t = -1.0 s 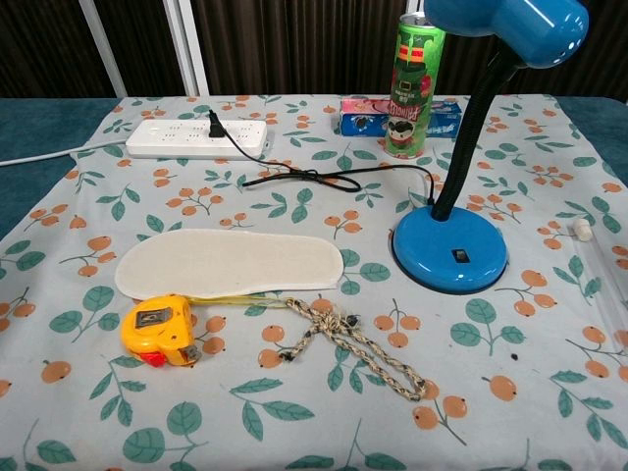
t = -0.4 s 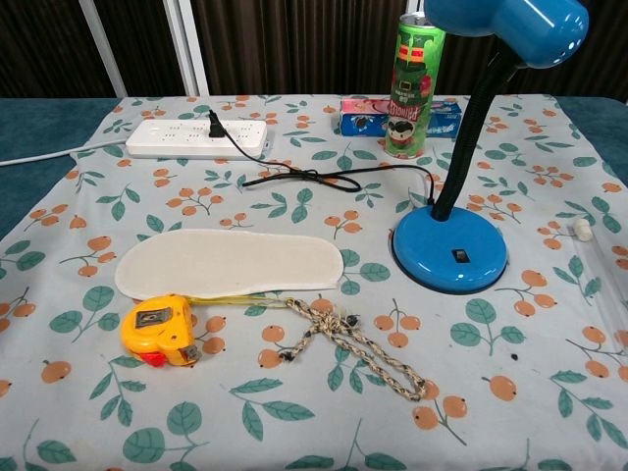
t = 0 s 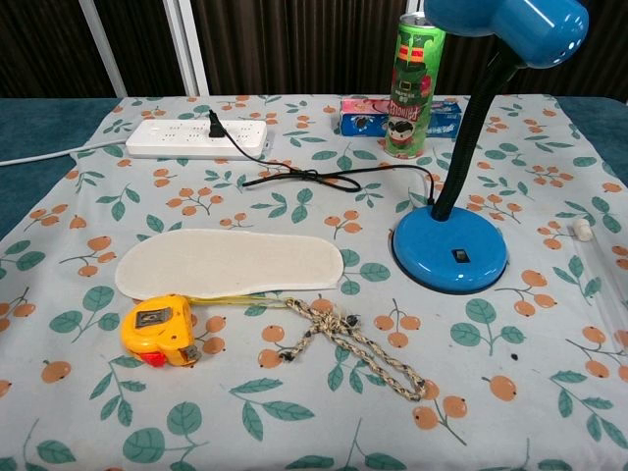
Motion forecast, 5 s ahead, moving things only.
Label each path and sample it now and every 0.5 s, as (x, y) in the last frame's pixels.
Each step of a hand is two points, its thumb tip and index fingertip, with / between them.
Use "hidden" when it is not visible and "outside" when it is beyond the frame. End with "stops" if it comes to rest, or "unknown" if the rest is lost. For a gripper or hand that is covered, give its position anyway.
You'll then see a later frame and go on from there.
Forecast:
right robot hand: outside outside (600, 275)/(533, 215) (533, 283)/(475, 229) (517, 294)/(460, 242) (517, 299)/(457, 251) (517, 302)/(457, 255) (517, 304)/(457, 256) (520, 290)/(462, 240) (534, 249)/(476, 198) outside

